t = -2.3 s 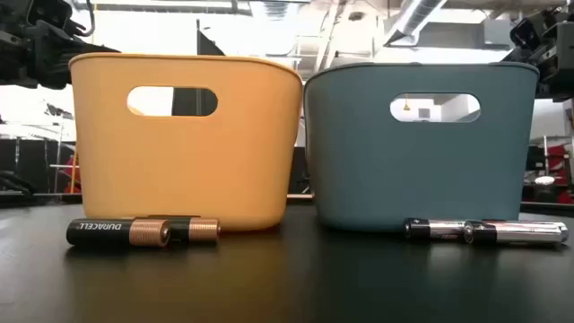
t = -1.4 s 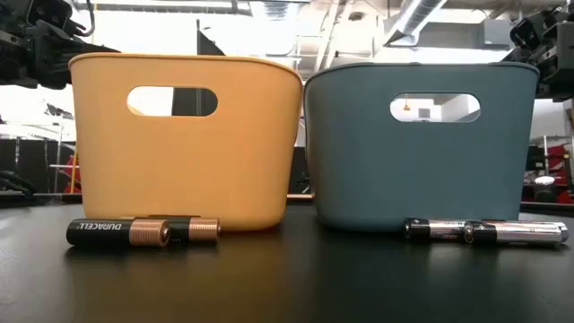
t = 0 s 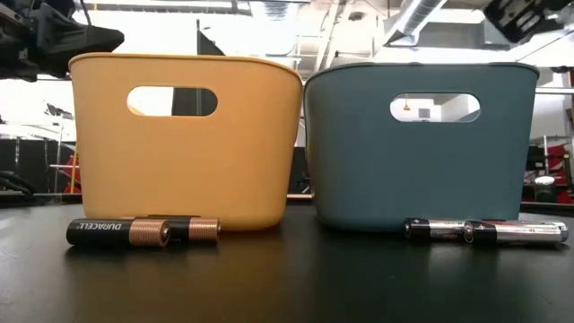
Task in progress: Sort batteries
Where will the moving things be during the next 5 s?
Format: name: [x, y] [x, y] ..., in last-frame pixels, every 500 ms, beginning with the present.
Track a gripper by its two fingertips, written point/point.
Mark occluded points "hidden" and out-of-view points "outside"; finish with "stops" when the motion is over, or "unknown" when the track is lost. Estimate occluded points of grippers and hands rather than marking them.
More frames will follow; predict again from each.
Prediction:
teal plastic basket: [420, 146] [420, 146] [418, 147] [408, 148] [398, 150] stops
silver Energizer battery: [442, 230] [442, 230] [442, 229] [439, 228] [436, 227] [433, 226] stops
silver Energizer battery: [516, 233] [516, 233] [515, 233] [510, 232] [506, 232] [520, 235] [548, 241] [565, 246] [572, 249] [563, 245] [549, 241]
silver Energizer battery: [518, 230] [518, 230] [517, 230] [514, 229] [511, 228] [510, 228] [509, 228] [513, 230] [521, 231] [554, 221] [561, 99]
left gripper: [122, 37]/[123, 39] [124, 42]/[126, 44] [125, 46]/[128, 49] [123, 50]/[127, 53] [122, 53]/[126, 57] stops
right gripper: outside outside outside outside [567, 245]/[526, 226] [571, 243]/[533, 227] [572, 241]/[536, 228] [571, 239]/[540, 230] [565, 238]/[549, 232] [571, 229]/[567, 223] [572, 108]/[571, 103]

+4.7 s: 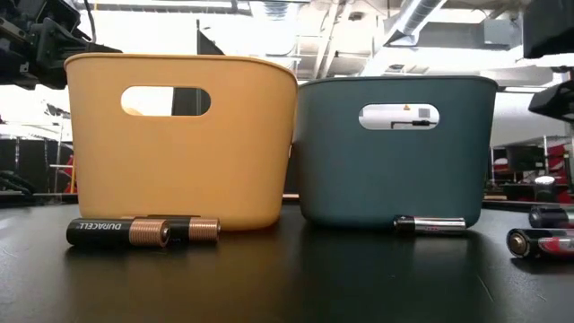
silver Energizer battery: [559, 243] [543, 240] [553, 242] [556, 242] [553, 242] [548, 241] [549, 241] [556, 242] [555, 241] hidden hidden
silver Energizer battery: [567, 217] [558, 20] hidden hidden hidden hidden hidden hidden hidden hidden hidden
left gripper: [121, 55]/[126, 58] [120, 54]/[126, 58] [120, 51]/[126, 57] [125, 40]/[135, 49] [120, 13]/[137, 35] [121, 13]/[137, 34] [121, 15]/[137, 36] [121, 17]/[137, 38] [121, 19]/[137, 40] [121, 25]/[137, 45] [120, 30]/[137, 49]
right gripper: [572, 225]/[572, 219] [572, 30]/[570, 25] outside [403, 83]/[393, 77] [408, 18]/[391, 20] [546, 119]/[520, 110] [572, 233]/[531, 216] [571, 257]/[533, 241] [568, 257]/[536, 244] outside [382, 37]/[378, 23]

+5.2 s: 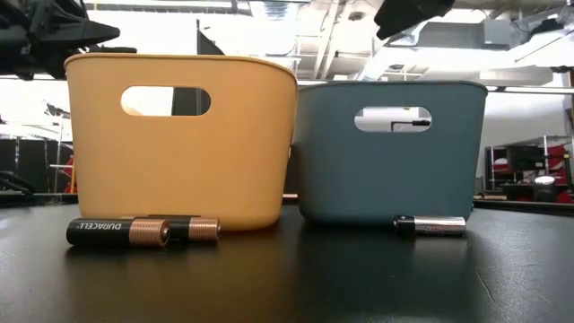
yellow plastic basket: [181, 141] [181, 141] [181, 141] [181, 141] [181, 141] [181, 141] [178, 141] [174, 141] [169, 141] [173, 144] [174, 145]
teal plastic basket: [388, 153] [388, 153] [388, 153] [388, 153] [388, 153] [387, 154] [383, 154] [377, 155] [368, 157] [365, 159] [364, 159]
silver Energizer battery: [430, 225] [430, 225] [430, 225] [430, 225] [430, 225] [430, 225] [430, 225] [430, 225] [430, 225] [421, 225] [416, 228]
left gripper: [119, 32]/[136, 51] [119, 36]/[136, 54] [120, 22]/[137, 43] outside outside outside outside outside outside [0, 178]/[41, 165] [0, 180]/[52, 166]
right gripper: [382, 37]/[378, 23] outside [475, 75]/[425, 108] [487, 132]/[438, 146] [493, 144]/[445, 153] [497, 157]/[450, 159] [487, 169]/[446, 165] [481, 198]/[445, 184] [479, 251]/[448, 221] [445, 242]/[427, 218] [445, 243]/[431, 228]

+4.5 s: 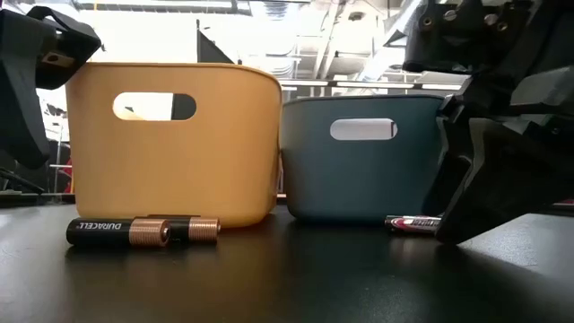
silver Energizer battery: [421, 225] [416, 228] [401, 229] [384, 229] [383, 225] [366, 129] hidden hidden hidden hidden hidden
left gripper: [0, 178]/[41, 165] [0, 180]/[52, 166] [0, 181]/[56, 167] [0, 182]/[55, 167] [0, 184]/[53, 170] [0, 186]/[52, 172] [0, 192]/[54, 176] [0, 207]/[58, 190] [8, 247]/[72, 230] [41, 234]/[98, 213] [57, 241]/[104, 224]
right gripper: [445, 242]/[427, 218] [445, 243]/[431, 228] [431, 244]/[420, 233] [416, 243]/[405, 233] [421, 240]/[408, 230] [399, 147]/[392, 138] [378, 103]/[373, 96] [360, 77]/[355, 73] [354, 75]/[349, 72] stops

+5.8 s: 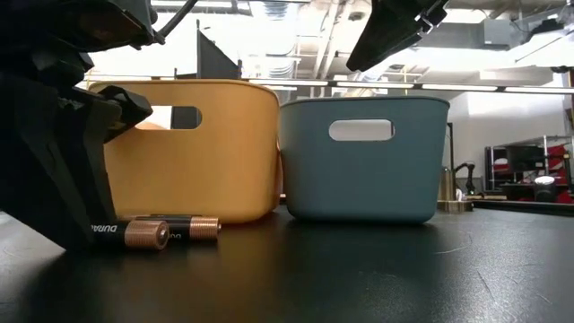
yellow plastic basket: [186, 151] [186, 151] [186, 151] [186, 151] [186, 151] [187, 151] [192, 154] [194, 155] [197, 156] stops
black and copper Duracell battery: [177, 230] [177, 230] [177, 230] [177, 230] [177, 230] [177, 230] [177, 230] [177, 230] [166, 232] [126, 242] hidden
black and copper Duracell battery: [161, 226] [161, 226] [161, 226] [161, 226] [161, 226] [161, 226] [161, 226] [161, 226] [161, 226] [163, 211] [182, 127]
left gripper: [82, 250]/[113, 241] [118, 186]/[139, 179] [153, 122]/[164, 117] [182, 66]/[186, 64] outside [57, 190]/[120, 169] [107, 219]/[148, 202] [112, 236]/[152, 222] [119, 241]/[154, 230] [128, 222]/[148, 216] [169, 133]/[181, 129]
right gripper: [352, 70]/[348, 66] [353, 66]/[345, 61] [354, 63]/[342, 56] [352, 59]/[335, 48] [349, 71]/[332, 65] [343, 77]/[326, 74] [343, 76]/[326, 72] [343, 75]/[326, 72] [343, 74]/[325, 71] stops

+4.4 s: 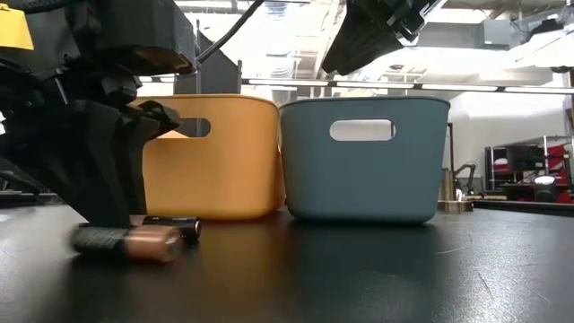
black and copper Duracell battery: [160, 228] [179, 144] [190, 93] hidden hidden hidden hidden hidden hidden hidden hidden
left gripper: [120, 240]/[141, 233] [161, 150]/[174, 146] [186, 97]/[195, 94] outside outside outside outside outside outside outside outside
right gripper: [343, 74]/[325, 70] [342, 72]/[324, 67] [337, 64]/[320, 58] [333, 48]/[319, 35] [336, 38]/[325, 17] outside outside outside outside outside outside

